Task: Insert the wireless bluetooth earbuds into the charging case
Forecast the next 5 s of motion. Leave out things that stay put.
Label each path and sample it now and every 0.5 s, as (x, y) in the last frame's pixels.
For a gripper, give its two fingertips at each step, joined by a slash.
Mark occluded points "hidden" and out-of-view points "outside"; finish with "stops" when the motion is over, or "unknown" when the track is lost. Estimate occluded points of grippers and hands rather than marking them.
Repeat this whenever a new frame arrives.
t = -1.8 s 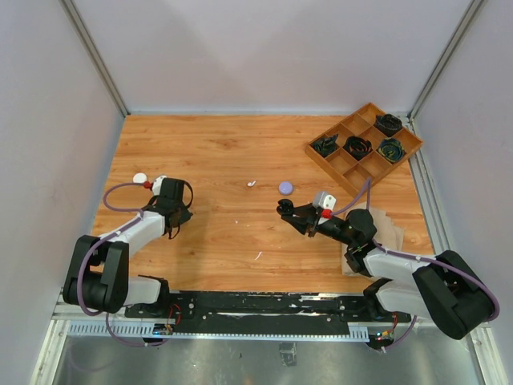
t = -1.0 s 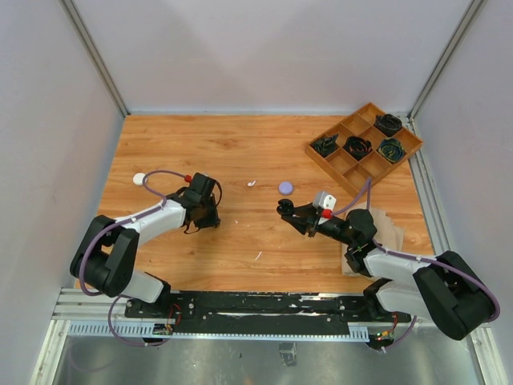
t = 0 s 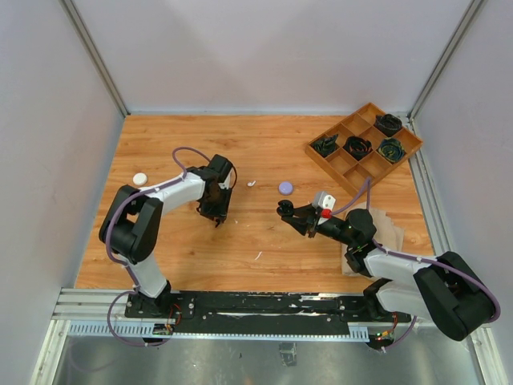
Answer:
black charging case: (285, 207) (285, 207) (285, 207) (285, 207) (285, 207) (284, 206) (281, 202) (281, 194) (282, 189) stops
black earbud: (217, 225) (217, 225) (218, 225) (219, 226) (224, 222) (228, 217) hidden hidden hidden hidden hidden
robot's left gripper: (213, 219)/(223, 220) (215, 219)/(221, 221) (216, 221)/(224, 222) (217, 221)/(224, 223) (219, 222)/(224, 223) (235, 202)/(239, 203) (249, 188)/(253, 190) (264, 186)/(267, 188) (275, 184)/(278, 186) stops
robot's right gripper: (282, 216)/(285, 210) (282, 216)/(285, 210) (282, 216)/(284, 211) (282, 216)/(284, 211) (282, 217)/(284, 211) (282, 213)/(284, 207) (280, 209)/(283, 203) (276, 200)/(280, 195) (277, 194)/(281, 189) stops

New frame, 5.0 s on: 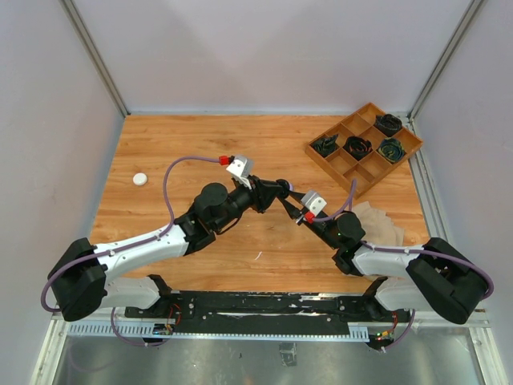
black charging case: (282, 188) (283, 188) (282, 188) (282, 188) (280, 191) (276, 194) (273, 198) (271, 202) (270, 204) (273, 199) (293, 187)
robot's left gripper: (277, 184)/(281, 186) (275, 187)/(281, 190) (278, 191)/(286, 195) (281, 194)/(290, 199) (274, 188)/(287, 196) (252, 178)/(266, 187) (264, 189)/(273, 197) (270, 195)/(275, 203) (270, 192)/(273, 201) (254, 180)/(266, 189) (211, 191)/(235, 191)
robot's right gripper: (277, 193)/(281, 188) (277, 193)/(282, 188) (277, 193)/(282, 188) (277, 193)/(282, 188) (277, 195)/(281, 190) (272, 202)/(276, 197) (269, 205)/(272, 199) (266, 209)/(268, 203) (266, 208)/(268, 202) (272, 203)/(275, 198) (291, 193)/(295, 190)

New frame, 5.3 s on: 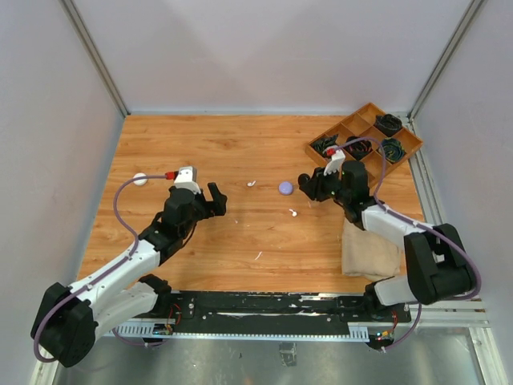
black charging case: (304, 180) (299, 188) stops
robot's left gripper: (199, 198)/(225, 195) (199, 197)/(225, 194) (200, 196)/(226, 194) (200, 197)/(226, 195) (199, 197)/(224, 194) (190, 189)/(215, 180) (152, 184)/(175, 168) (132, 180)/(152, 163) (128, 185)/(146, 171) (131, 187)/(146, 176) (133, 184)/(146, 176)
robot's right gripper: (300, 187)/(304, 185) (297, 194)/(301, 194) (291, 193)/(301, 195) (293, 191)/(312, 192) (307, 191)/(331, 188) (310, 200)/(334, 192) (311, 198)/(335, 187) (307, 200)/(332, 188) stops

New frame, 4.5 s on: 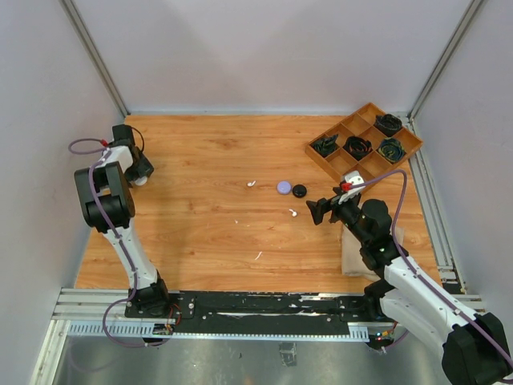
white charging case: (139, 179) (145, 180) (152, 180) hidden hidden hidden hidden hidden hidden hidden hidden
robot's left gripper: (131, 186)/(146, 176) (133, 184)/(146, 176) (147, 183)/(159, 176) (176, 179)/(190, 175) (218, 178)/(233, 181) (240, 180)/(253, 190) (256, 189)/(264, 203) (270, 197)/(273, 214) (277, 202)/(278, 219) stops
robot's right gripper: (308, 200)/(333, 188) (308, 200)/(333, 188) (308, 200)/(333, 188) (304, 203)/(328, 191) (297, 204)/(319, 190) (295, 204)/(315, 190) (290, 204)/(308, 189) (281, 206)/(293, 194) (278, 208)/(286, 199) (275, 211)/(280, 205) (276, 209)/(278, 207)

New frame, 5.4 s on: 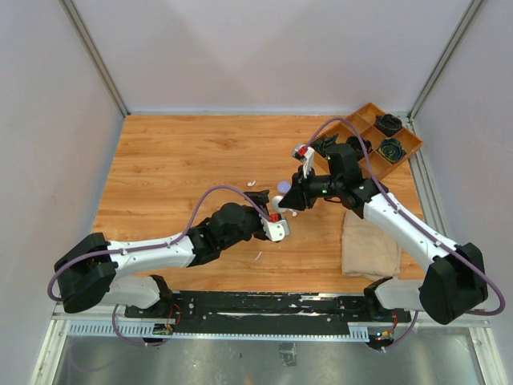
white charging case: (279, 204) (285, 191) (279, 184) (263, 192) (250, 204) (245, 207) (246, 209) (246, 211) stops
robot's left gripper: (269, 191)/(277, 217) (245, 178)/(266, 200) (238, 185)/(256, 203) (236, 191)/(247, 210) (241, 197)/(247, 213) (244, 201)/(247, 212) (247, 209)/(248, 214) (246, 209)/(247, 215) (247, 212)/(248, 218) stops
robot's right gripper: (280, 203)/(282, 200) (286, 192)/(289, 188) (281, 183)/(284, 179) (261, 196)/(262, 191) (251, 207)/(251, 202) (248, 210)/(248, 205) (247, 212)/(247, 206) (248, 219)/(248, 198) (247, 217)/(250, 194) (249, 213)/(254, 189) (250, 207)/(257, 182)

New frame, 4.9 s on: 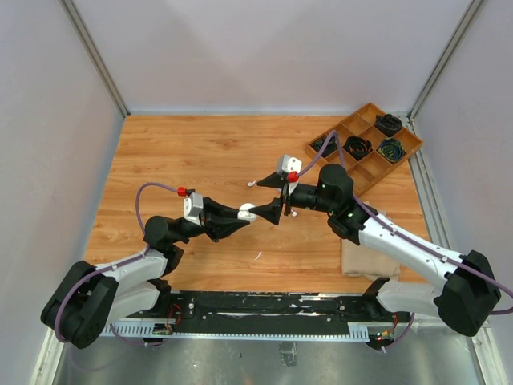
white charging case: (247, 213) (248, 212) (242, 208) (235, 204) stops
robot's left gripper: (248, 214)/(249, 220) (248, 213)/(249, 219) (242, 203)/(244, 208) (234, 205)/(238, 209) (233, 206)/(237, 210) stops
robot's right gripper: (250, 208)/(257, 183) (251, 203)/(261, 179) (257, 204)/(269, 181) (273, 214)/(289, 198) (275, 217)/(291, 204) (275, 221)/(290, 209) (276, 226)/(290, 214) (278, 236)/(290, 222) (282, 224)/(294, 209) (291, 220)/(297, 212) (293, 221)/(297, 215)

